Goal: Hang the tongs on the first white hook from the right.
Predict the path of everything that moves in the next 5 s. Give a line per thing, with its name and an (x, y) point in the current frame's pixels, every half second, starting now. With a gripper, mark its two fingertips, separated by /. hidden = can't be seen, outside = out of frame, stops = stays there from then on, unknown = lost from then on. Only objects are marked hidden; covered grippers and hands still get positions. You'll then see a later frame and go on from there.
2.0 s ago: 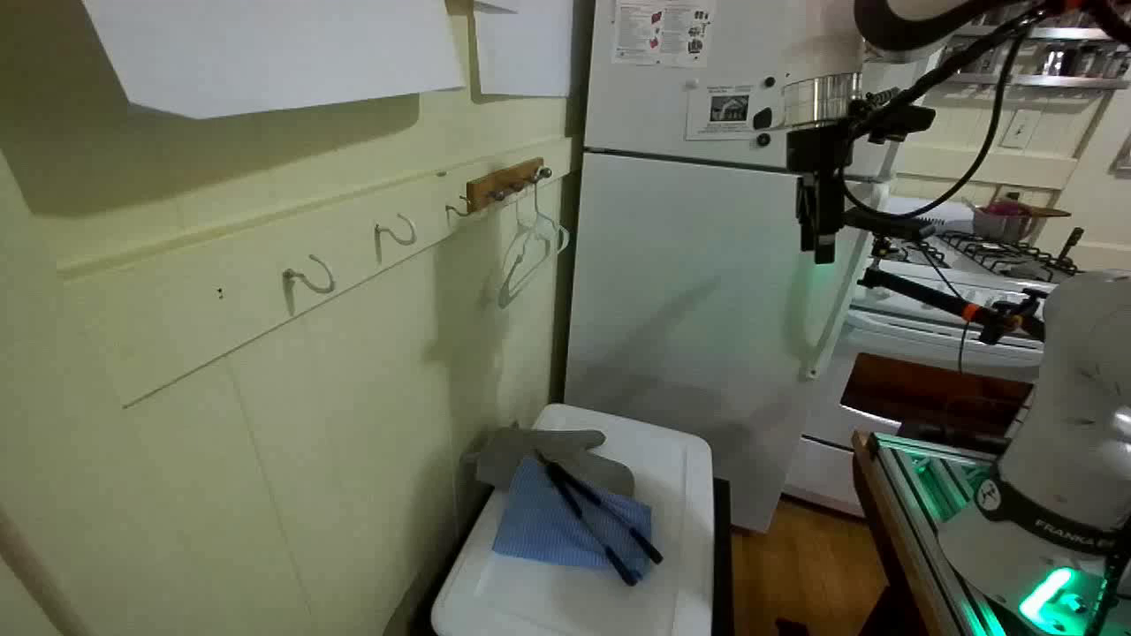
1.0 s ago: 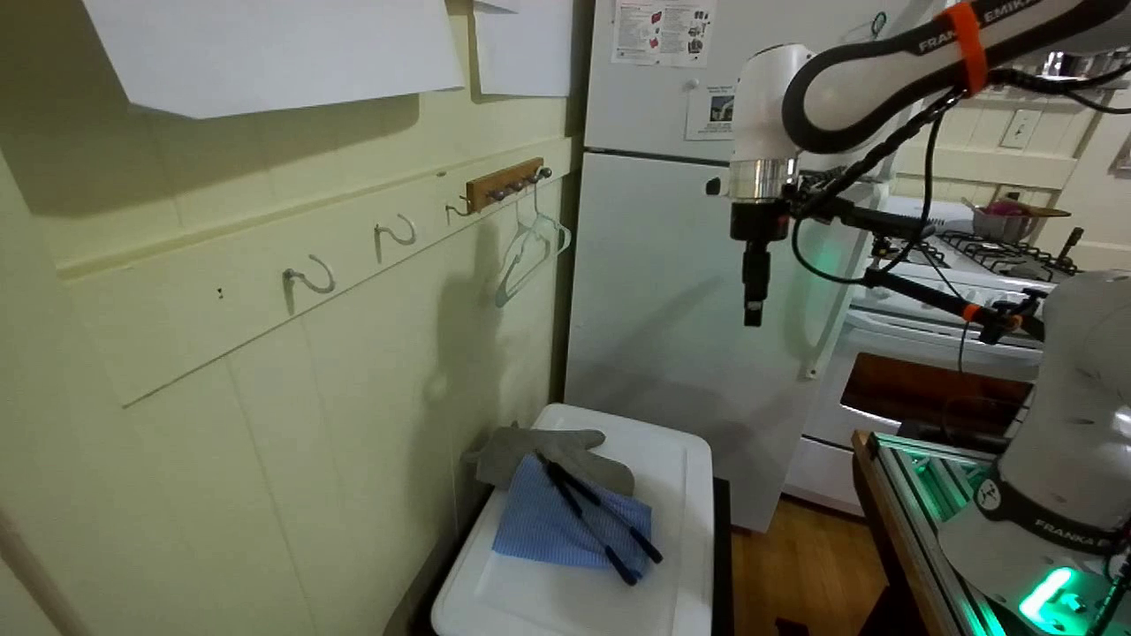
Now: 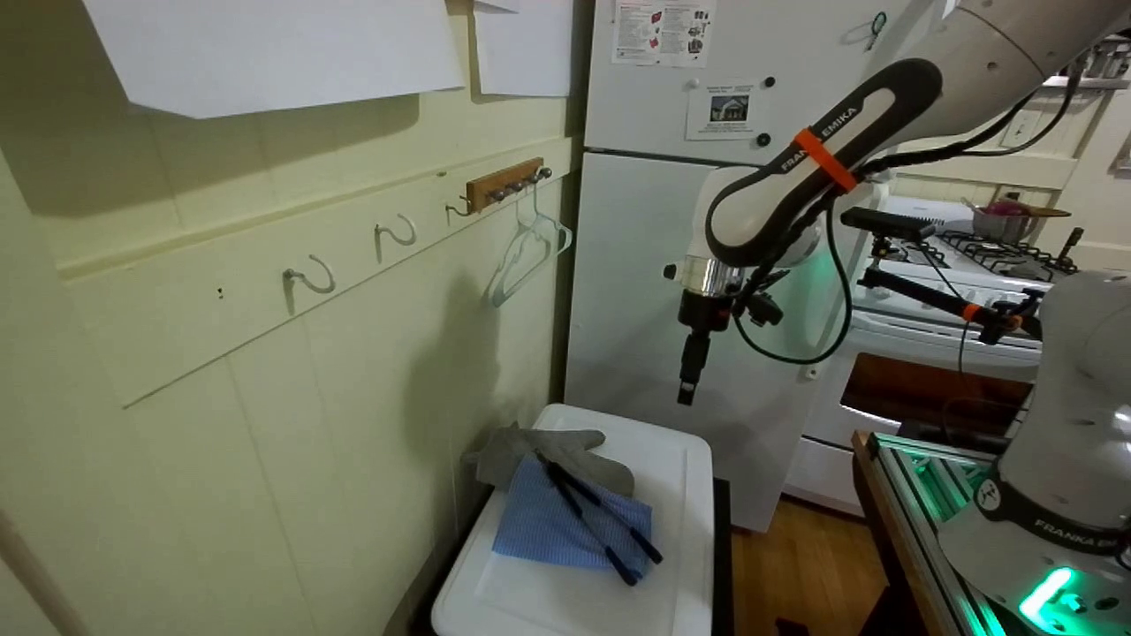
gripper: (689, 386)/(685, 404) (684, 402)/(673, 422) (654, 428)/(640, 453) (631, 463)/(615, 488) (600, 486)/(579, 509) (594, 497)/(574, 519) (585, 508)/(575, 520) (586, 510)/(573, 525) (580, 515)/(573, 522) (576, 512)/(574, 515) (576, 507)/(574, 509)

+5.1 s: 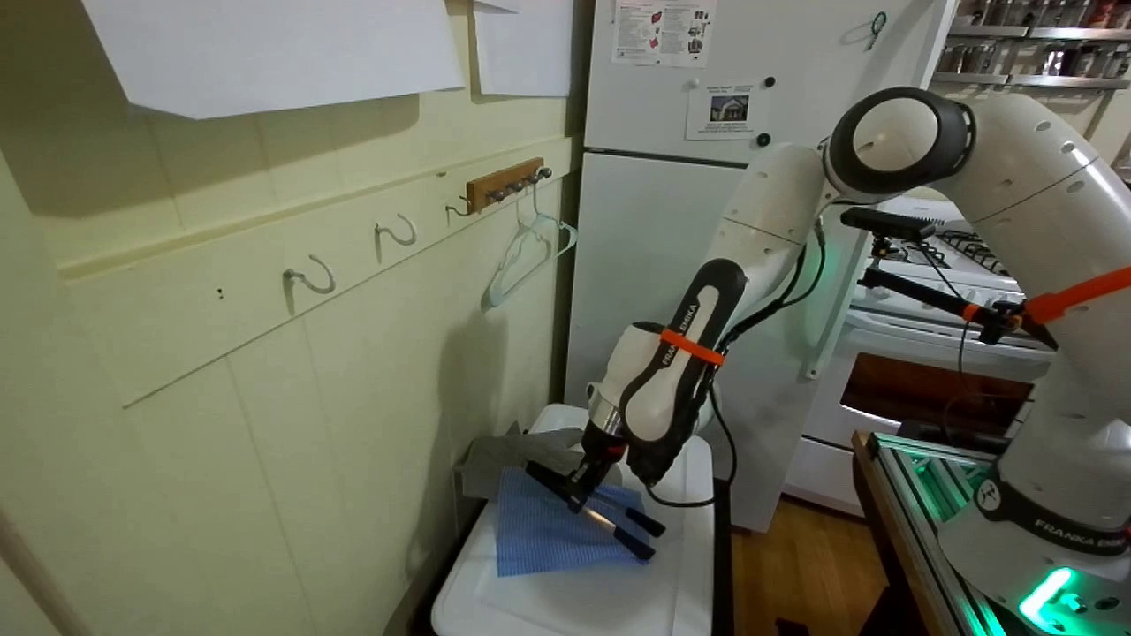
black and steel tongs: (588, 504) (583, 491) (581, 466) (581, 427) (582, 382) (585, 345) (585, 311) (571, 281) (557, 253) (551, 252) (542, 249)
gripper: (576, 507)/(574, 509) (569, 494)/(567, 496) (570, 477)/(568, 479) (581, 435)/(579, 437) (577, 390)/(575, 392) (581, 357)/(579, 358) (582, 326)/(581, 327) (564, 293)/(563, 294) (550, 264)/(549, 265) (549, 273)/(548, 274) (537, 265)/(536, 266)

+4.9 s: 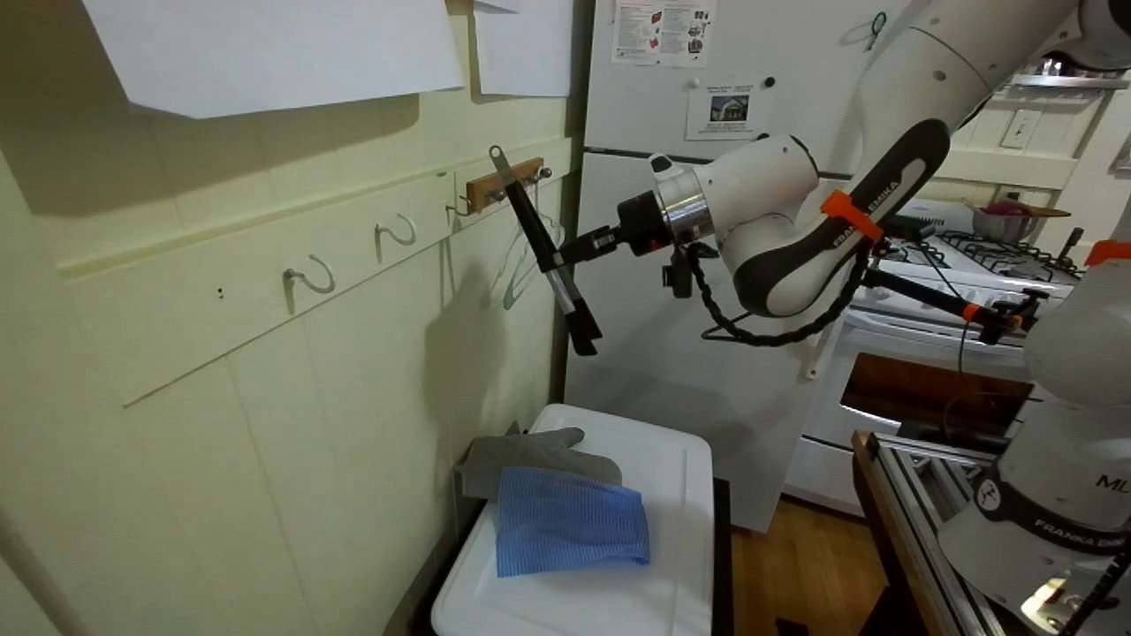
black and steel tongs: (546, 253) (530, 240) (521, 228) (505, 235) (494, 240) (485, 244) (477, 249) (481, 262) (481, 270) (470, 270) (459, 270)
gripper: (541, 269)/(540, 270) (524, 257)/(523, 258) (514, 245)/(513, 246) (501, 253)/(500, 254) (489, 256)/(488, 257) (476, 261)/(474, 262) (471, 267)/(469, 268) (474, 281)/(472, 282) (476, 288)/(474, 290) (483, 283)/(471, 293) (501, 292)/(480, 307)

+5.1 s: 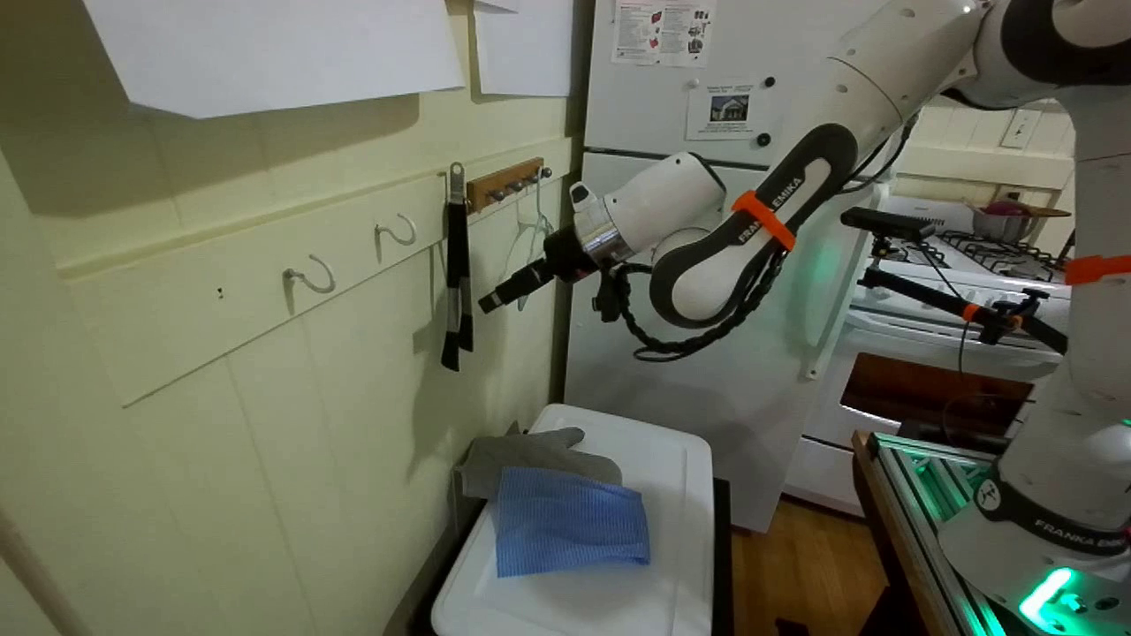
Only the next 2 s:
gripper: (506, 293)/(483, 309) (554, 306)/(532, 327) (607, 326)/(591, 352) (649, 311)/(642, 337) (669, 286)/(665, 311)

